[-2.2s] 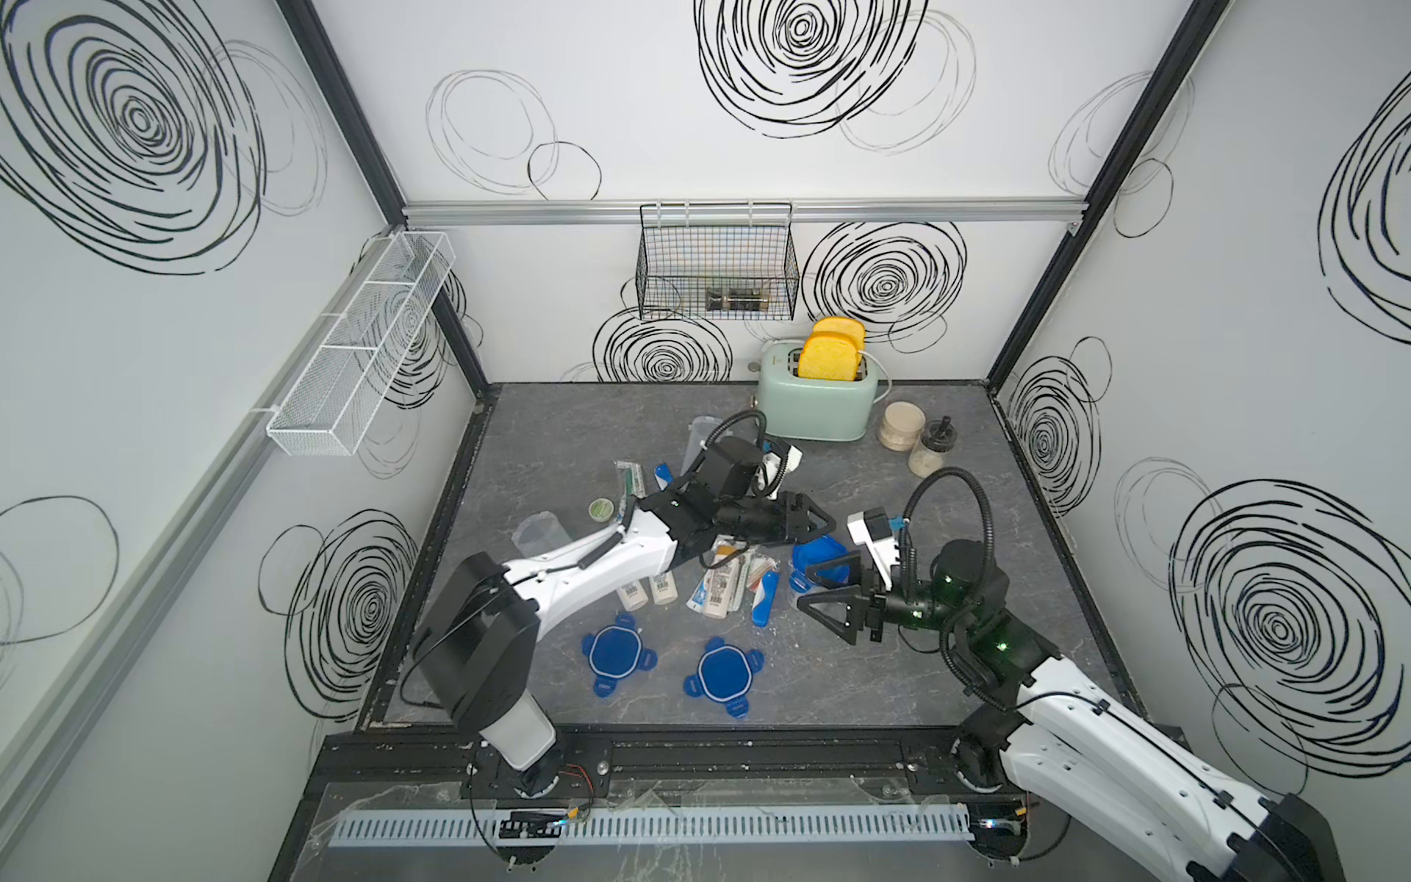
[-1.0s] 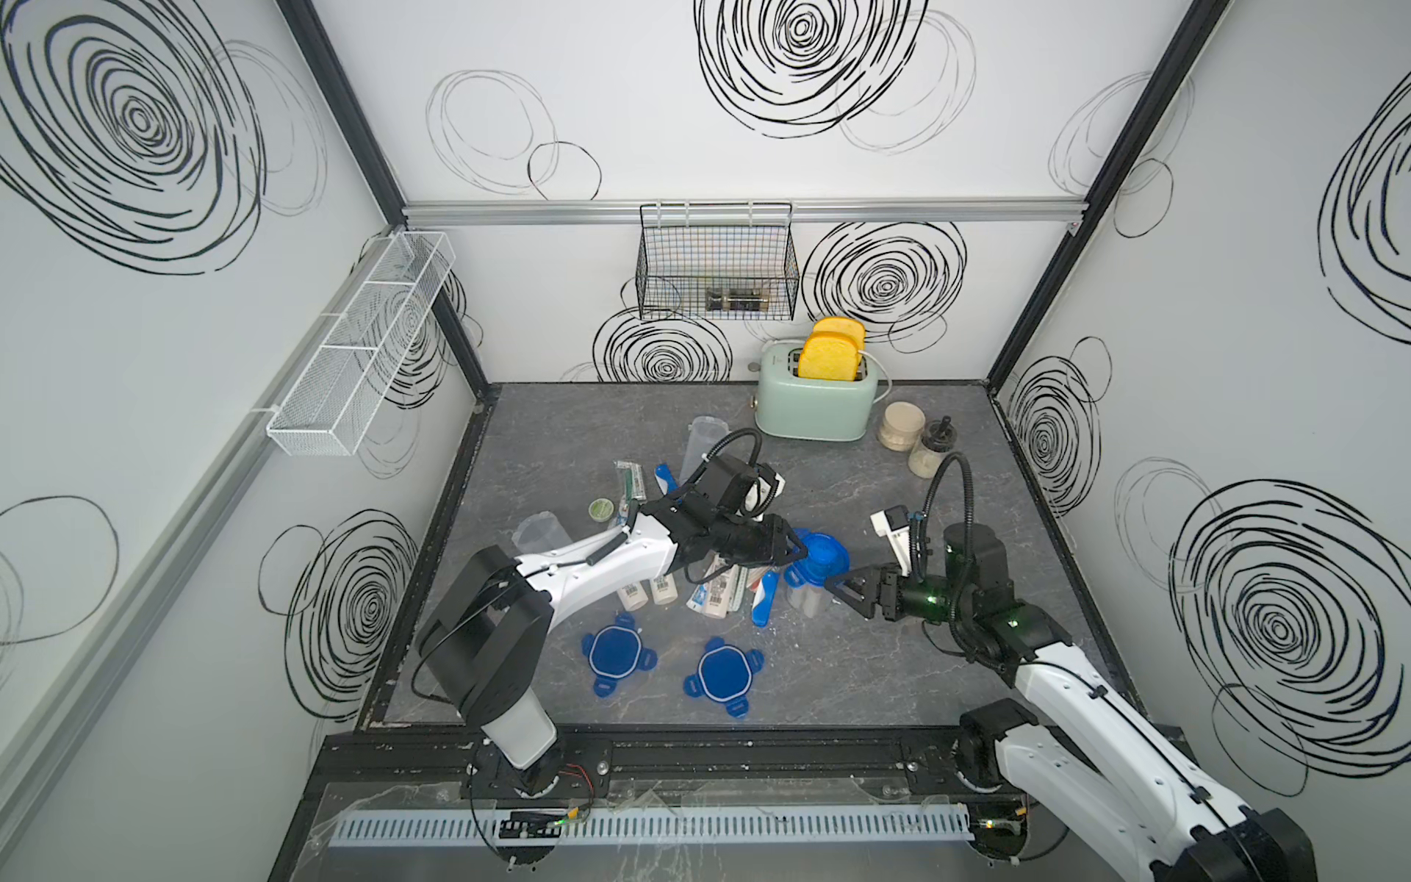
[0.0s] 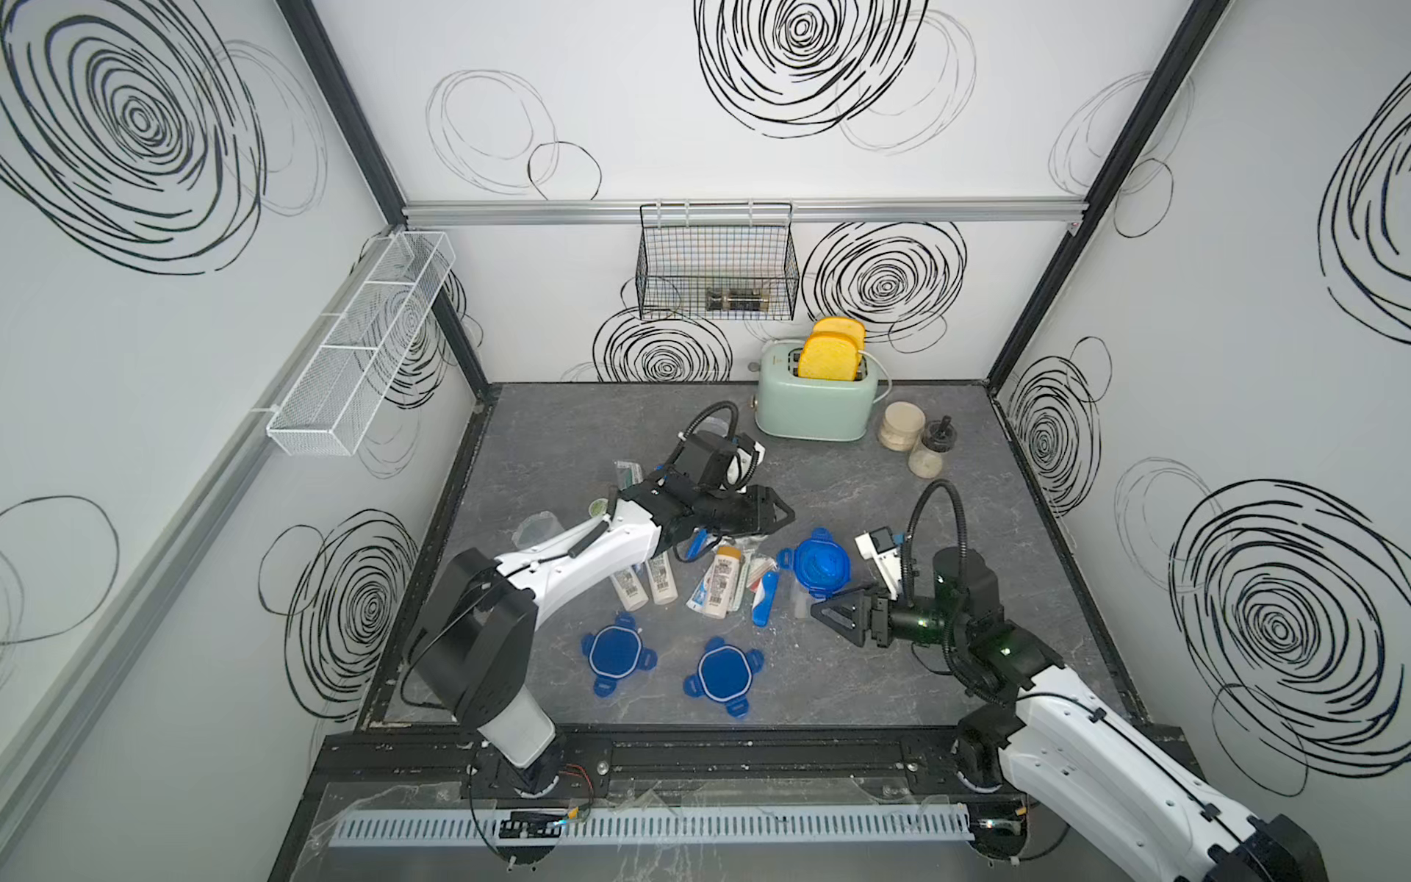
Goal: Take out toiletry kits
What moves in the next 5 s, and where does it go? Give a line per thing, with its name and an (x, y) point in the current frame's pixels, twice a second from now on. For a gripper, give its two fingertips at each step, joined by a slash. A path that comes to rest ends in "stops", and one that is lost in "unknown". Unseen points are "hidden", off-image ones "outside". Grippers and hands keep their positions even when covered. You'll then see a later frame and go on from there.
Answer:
robot's left gripper: (778, 521)/(796, 519) (832, 562)/(842, 562) (835, 567)/(841, 566) (836, 568)/(841, 568) (836, 568)/(841, 568) (836, 568)/(840, 567) (837, 566)/(841, 566) (833, 559)/(840, 558) (789, 540)/(807, 541) (783, 578)/(803, 580) (784, 578)/(805, 580)
robot's right gripper: (811, 611)/(826, 602) (822, 625)/(836, 612) (820, 630)/(832, 618) (817, 616)/(826, 603) (809, 615)/(817, 603) (808, 618)/(815, 603) (807, 631)/(808, 605) (807, 624)/(814, 600) (811, 616)/(831, 603) (818, 583)/(848, 575) (824, 577)/(856, 572)

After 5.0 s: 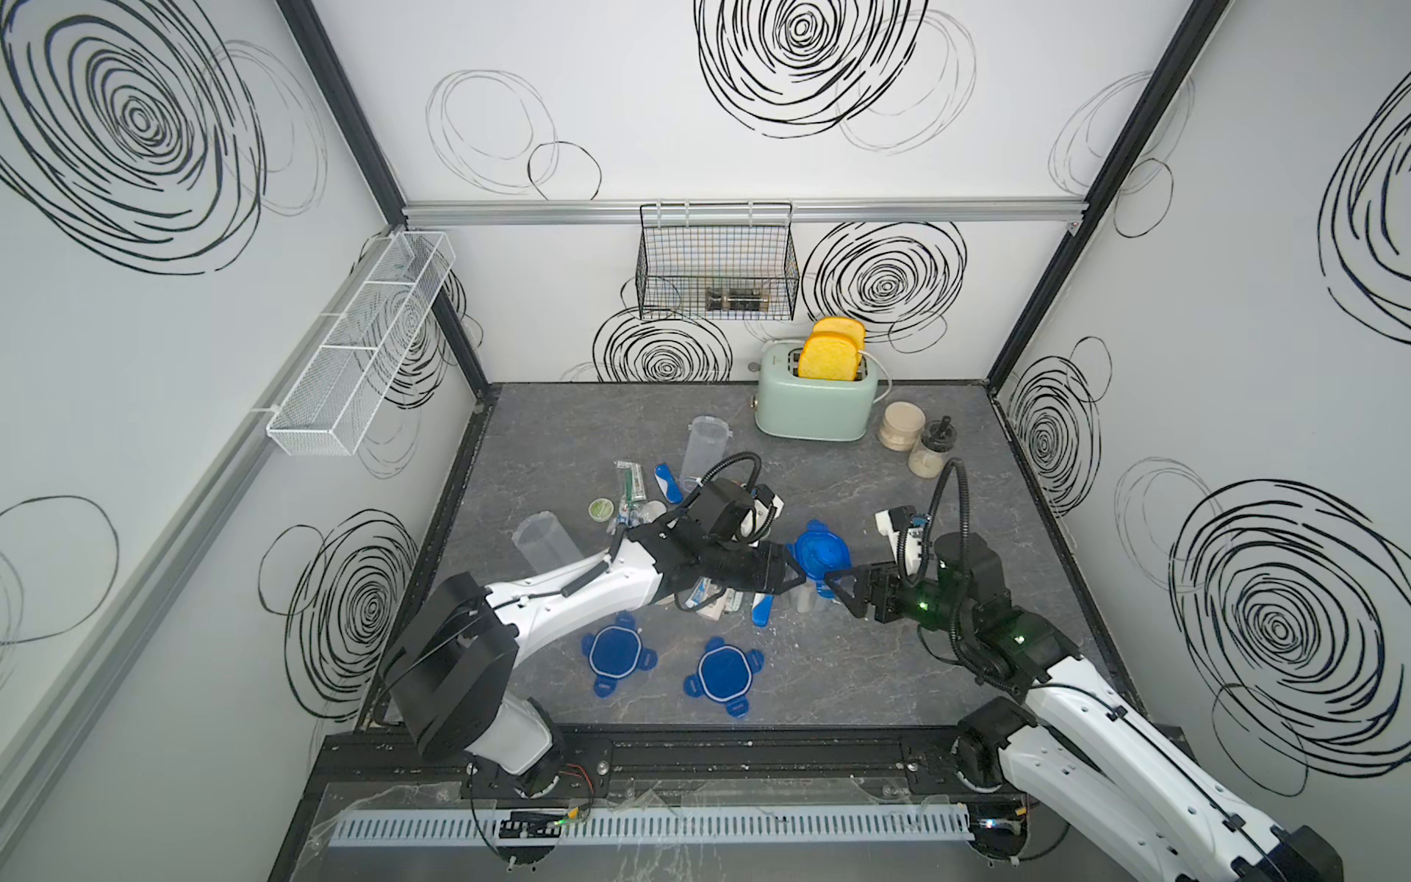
blue clip lid: (820, 553) (825, 553) (830, 556) (836, 561) (848, 572) (855, 587) (858, 629) (839, 649) (818, 651) stops
robot's left gripper: (784, 577)/(805, 579) (792, 560)/(803, 559) (800, 553)/(803, 553) (821, 552)/(824, 552) (830, 551)/(833, 551) (841, 577)/(844, 578) (853, 653)/(856, 656) (827, 663)/(830, 666) (823, 663)/(832, 678) (831, 665)/(849, 698) (744, 543)/(778, 568)
robot's right gripper: (825, 577)/(856, 571) (826, 580)/(857, 574) (828, 579)/(858, 573) (832, 575)/(863, 569) (842, 566)/(875, 564) (865, 553)/(900, 554) (885, 535)/(926, 537) (888, 535)/(929, 537) (886, 535)/(928, 538) (885, 536)/(926, 538) (865, 551)/(899, 550)

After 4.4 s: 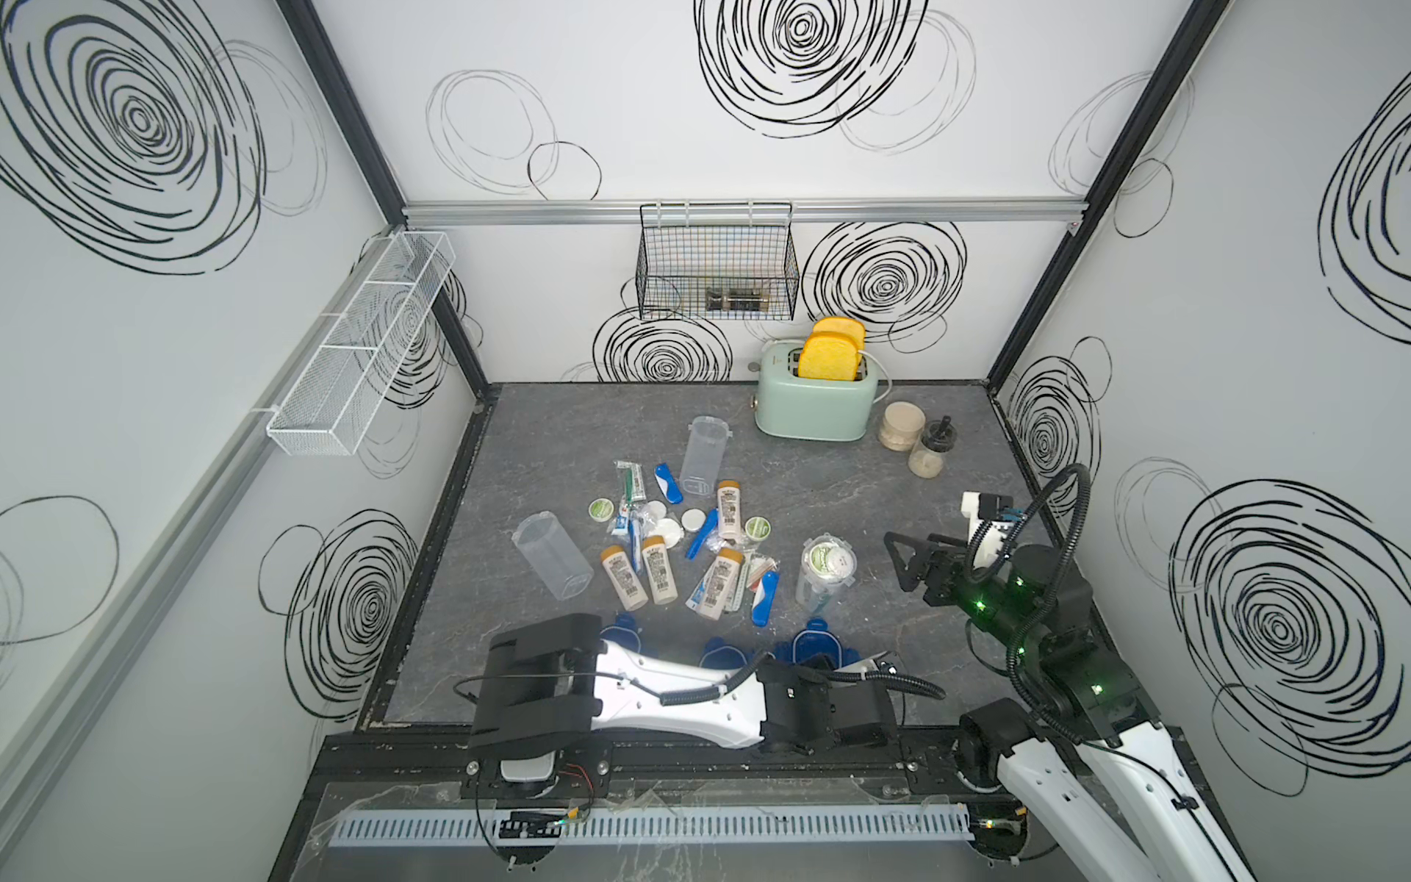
robot's left gripper: (830, 668)/(847, 700) (764, 555)/(798, 583) (682, 544)/(718, 562) (673, 565)/(708, 582) stops
robot's right gripper: (885, 536)/(927, 538) (871, 546)/(907, 545) (834, 603)/(861, 602) (815, 626)/(846, 621) (814, 627)/(845, 612) (817, 593)/(850, 573) (818, 591)/(852, 575) (815, 607)/(849, 592) (811, 616)/(848, 605) (807, 601)/(845, 587) (805, 595)/(842, 581)

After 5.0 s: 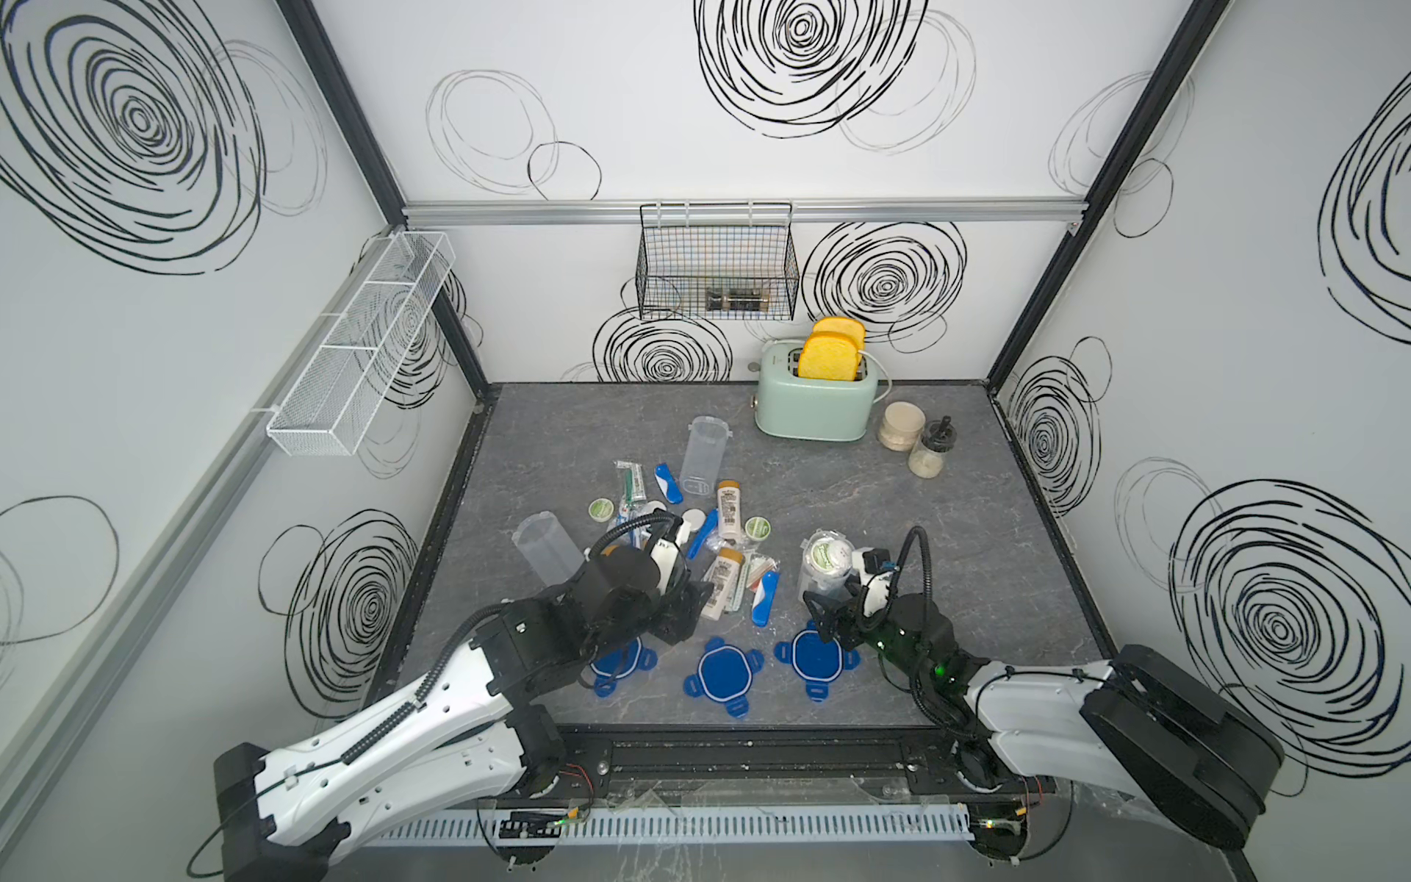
small round green-label soap: (831, 553) (830, 552) (831, 548) (835, 542) (840, 540) (846, 544) (839, 541) (838, 540) (837, 540) (836, 539) (828, 514)
robot's left gripper: (676, 570)/(711, 586) (675, 568)/(710, 585) (676, 570)/(711, 586) (676, 570)/(711, 587) (676, 570)/(711, 586) (677, 571)/(711, 587) (704, 578)/(742, 599) (765, 610)/(814, 648) (779, 599)/(827, 630) (790, 592)/(832, 616) (791, 593)/(827, 615)
robot's right gripper: (804, 595)/(842, 580) (801, 594)/(841, 575) (797, 582)/(834, 563) (799, 581)/(830, 563) (805, 574)/(833, 558) (809, 590)/(831, 586) (803, 582)/(821, 588) stops

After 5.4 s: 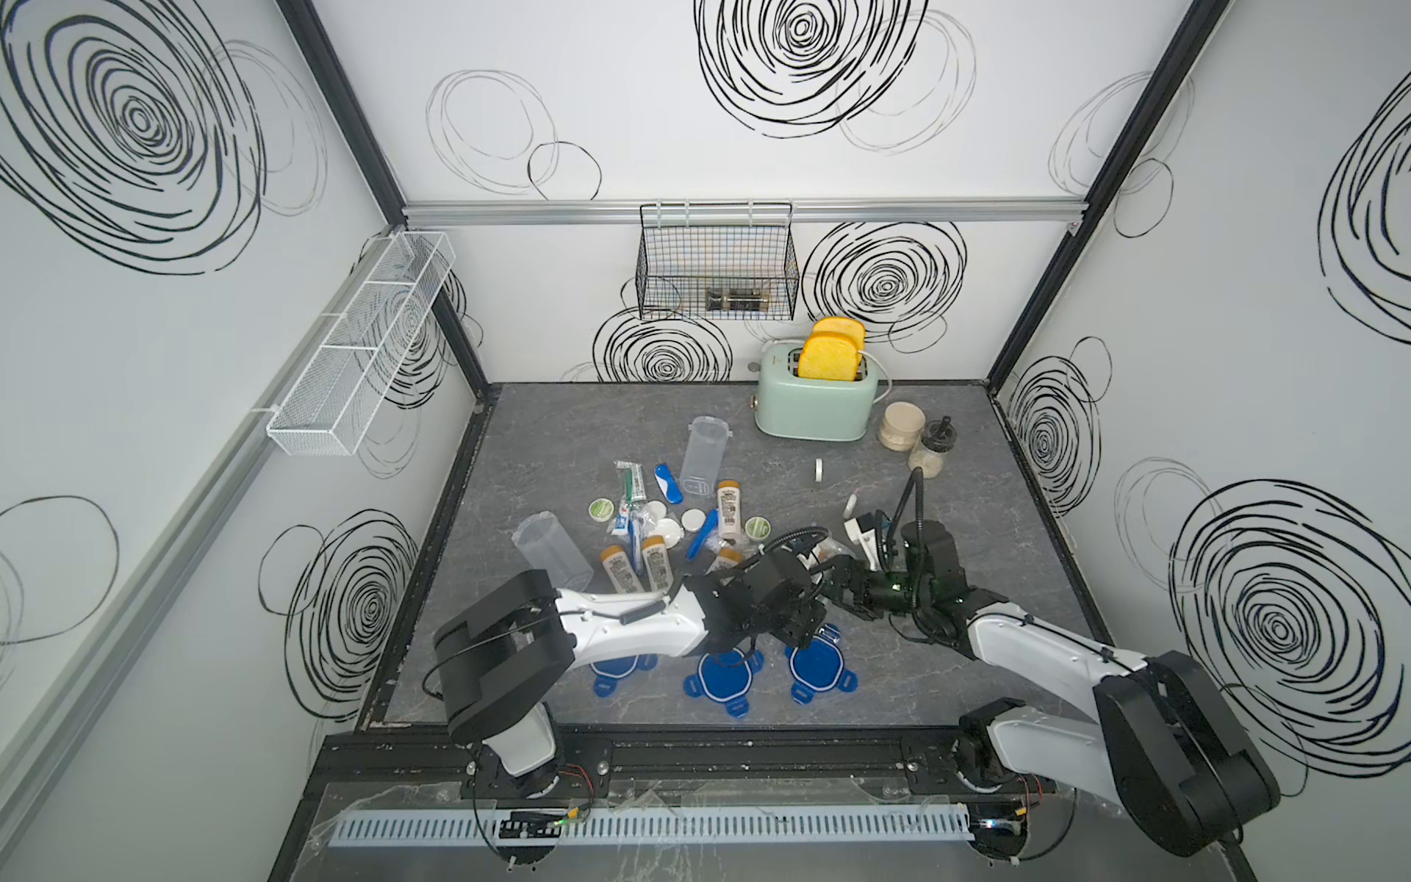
clear container of toiletries: (816, 582) (811, 584) (811, 586) (817, 592) (819, 602) (814, 611) (807, 617) stops
small white disc: (849, 505) (878, 507) stops
robot's left gripper: (789, 594)/(824, 614) (777, 609)/(811, 628) (775, 611)/(809, 630) (779, 615)/(814, 633) (785, 621)/(820, 635) (780, 626)/(815, 634) (780, 633)/(814, 635) (774, 634)/(809, 632) stops
robot's right gripper: (799, 578)/(821, 592) (814, 577)/(841, 587) (841, 549)/(874, 557) (858, 555)/(897, 557) stops

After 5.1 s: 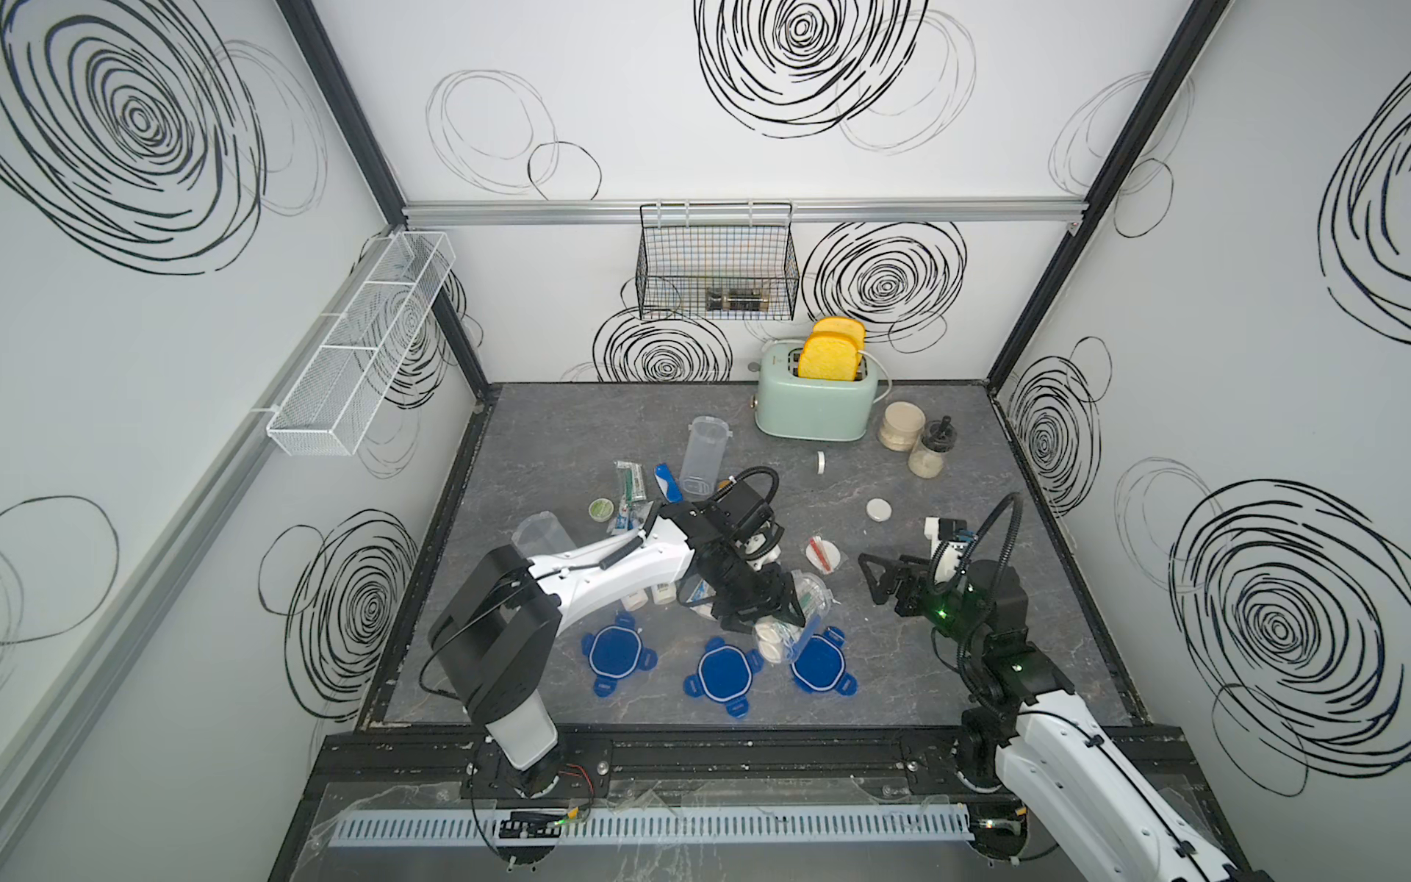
robot's left gripper: (767, 633)/(803, 625) (772, 632)/(807, 622) (775, 633)/(808, 620) (777, 629)/(808, 614) (775, 635)/(802, 610) (788, 638)/(815, 610) (795, 637)/(821, 608) (801, 622)/(821, 588) (799, 618)/(817, 581) stops
robot's right gripper: (860, 557)/(899, 559) (859, 559)/(897, 560) (852, 566)/(883, 560) (818, 541)/(855, 501) (824, 575)/(860, 519) (826, 587)/(861, 531) (825, 654)/(837, 583) (811, 651)/(823, 583) (797, 629)/(815, 573) stops

